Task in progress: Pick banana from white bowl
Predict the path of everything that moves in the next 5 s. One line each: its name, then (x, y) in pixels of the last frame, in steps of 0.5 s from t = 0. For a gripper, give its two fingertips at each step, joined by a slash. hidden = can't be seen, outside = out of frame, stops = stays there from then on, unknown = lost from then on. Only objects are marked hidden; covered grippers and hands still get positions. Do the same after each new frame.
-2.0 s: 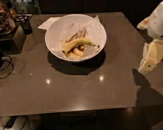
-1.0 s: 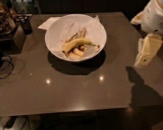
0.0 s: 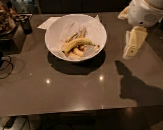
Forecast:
robot gripper: (126, 58)/(119, 17) (118, 51)/(110, 15) (116, 50)/(109, 13) (106, 44)/(99, 13) (98, 44)/(90, 18) (92, 44)/(85, 22) (87, 43)/(81, 26) (85, 44)/(78, 28) (83, 46)/(76, 30) (80, 46)/(75, 35) (80, 48)/(74, 37)

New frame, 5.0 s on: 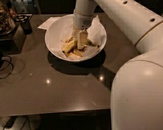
yellow banana: (77, 44) (77, 44) (77, 44) (77, 44) (77, 45) (80, 41) (84, 36) (83, 36) (80, 37) (77, 36) (78, 38)
robot gripper: (80, 48)/(74, 37) (80, 50)/(74, 38) (79, 48)/(75, 40) (78, 46)/(76, 40) (78, 47)/(76, 41) (81, 42)/(79, 36) (84, 38)/(81, 31) (83, 38)/(81, 31) (80, 38)/(78, 31) (78, 37)/(75, 31) (79, 39)/(77, 33)

